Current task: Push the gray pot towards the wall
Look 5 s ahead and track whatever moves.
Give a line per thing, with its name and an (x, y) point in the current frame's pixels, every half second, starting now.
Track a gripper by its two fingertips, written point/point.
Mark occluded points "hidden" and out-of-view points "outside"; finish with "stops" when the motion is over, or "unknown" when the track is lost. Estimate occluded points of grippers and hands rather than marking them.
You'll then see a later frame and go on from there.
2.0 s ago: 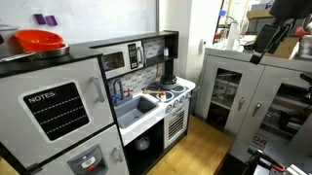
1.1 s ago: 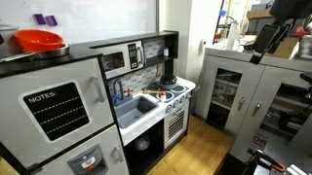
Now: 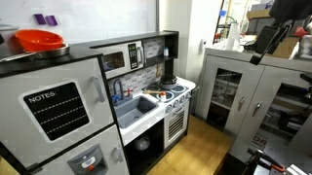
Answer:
gripper: (267, 52)/(254, 62) (253, 56)/(244, 65) (228, 48)/(220, 53) (215, 46)/(206, 49) (215, 46)/(206, 49) (208, 58)/(201, 62) (197, 68)/(190, 70) (195, 70)/(187, 73) (185, 64)/(178, 68) (179, 68)/(173, 72) (183, 74)/(176, 76)

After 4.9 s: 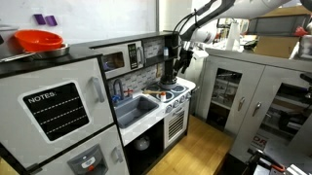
gripper: (182, 73)/(176, 75) (182, 80)/(176, 83) (180, 84)/(174, 87) (181, 83)/(175, 87) (180, 81)/(174, 86) (178, 84)/(176, 86) (175, 83)/(175, 83) (175, 83)/(175, 83) (178, 82)/(177, 82) (175, 81)/(175, 82) (171, 80)/(171, 80)

